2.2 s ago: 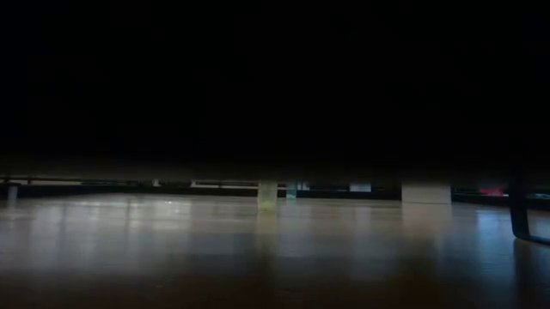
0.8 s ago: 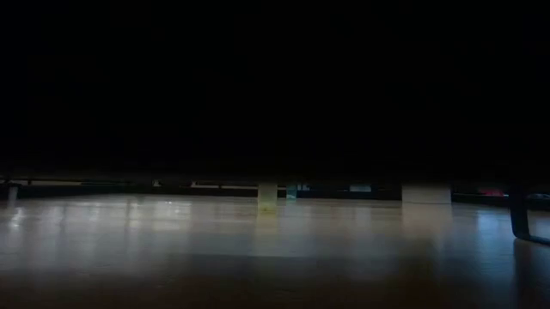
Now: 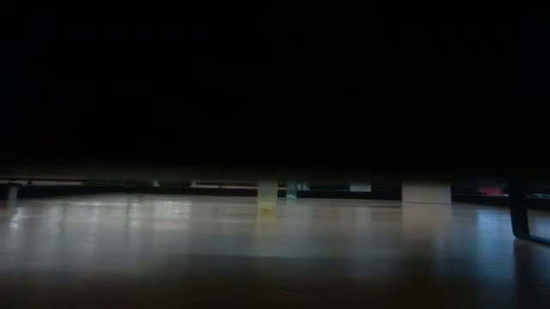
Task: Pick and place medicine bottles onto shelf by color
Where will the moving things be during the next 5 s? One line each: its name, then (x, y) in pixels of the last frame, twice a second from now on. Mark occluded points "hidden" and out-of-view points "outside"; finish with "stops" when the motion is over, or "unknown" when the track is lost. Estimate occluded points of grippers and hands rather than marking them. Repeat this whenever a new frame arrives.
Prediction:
pale yellow medicine bottle: (267, 194) (267, 194) (267, 194) (274, 188) (280, 182) hidden hidden hidden hidden hidden hidden

